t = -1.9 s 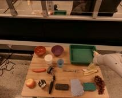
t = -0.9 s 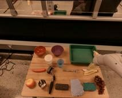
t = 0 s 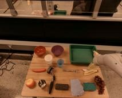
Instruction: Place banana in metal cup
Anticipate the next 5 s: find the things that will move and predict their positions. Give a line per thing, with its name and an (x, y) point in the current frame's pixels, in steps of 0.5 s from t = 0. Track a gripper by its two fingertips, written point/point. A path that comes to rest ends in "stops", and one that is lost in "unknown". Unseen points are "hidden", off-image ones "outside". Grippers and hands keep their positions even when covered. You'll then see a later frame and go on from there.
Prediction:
robot's right gripper: (88, 66)/(93, 51) (88, 66)/(93, 51) (88, 66)/(93, 51) (88, 66)/(93, 51) (88, 66)/(93, 51) (89, 66)/(94, 51) (91, 66)/(96, 52) (94, 67)/(97, 52) (95, 68)/(97, 53) (96, 70)/(96, 54) (96, 70)/(96, 54)

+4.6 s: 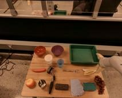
robot's right gripper: (97, 70)/(96, 54) (96, 71)/(96, 55) (96, 72)/(96, 56) (95, 72)/(96, 57) (95, 69)/(95, 59) (95, 67)/(95, 62) (96, 69)/(96, 61) (96, 70)/(96, 62) (95, 71)/(95, 63) (95, 73)/(94, 65) (94, 74)/(94, 63)

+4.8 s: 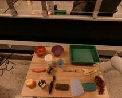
peeled banana: (90, 72) (90, 72) (90, 72) (90, 72) (90, 72) (90, 72) (91, 69) (93, 65) (92, 63) (87, 64) (82, 67)
robot's right gripper: (95, 75)/(94, 64) (94, 74)/(94, 63) (93, 74)/(93, 63) (93, 75)/(92, 64) (93, 73)/(92, 67) (92, 72)/(92, 68) (94, 68)/(94, 66) (96, 63)/(96, 62) (97, 61)/(98, 60) (90, 62)/(90, 61) (87, 65)/(86, 64)

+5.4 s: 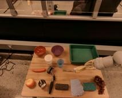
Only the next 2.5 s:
peeled banana: (81, 68) (80, 69) (80, 69) (80, 69) (78, 70) (70, 73)
robot's right gripper: (86, 66)/(85, 65) (85, 66)/(85, 65) (85, 67)/(85, 65) (85, 67)/(85, 65) (83, 67)/(83, 66) (72, 70)/(72, 69)

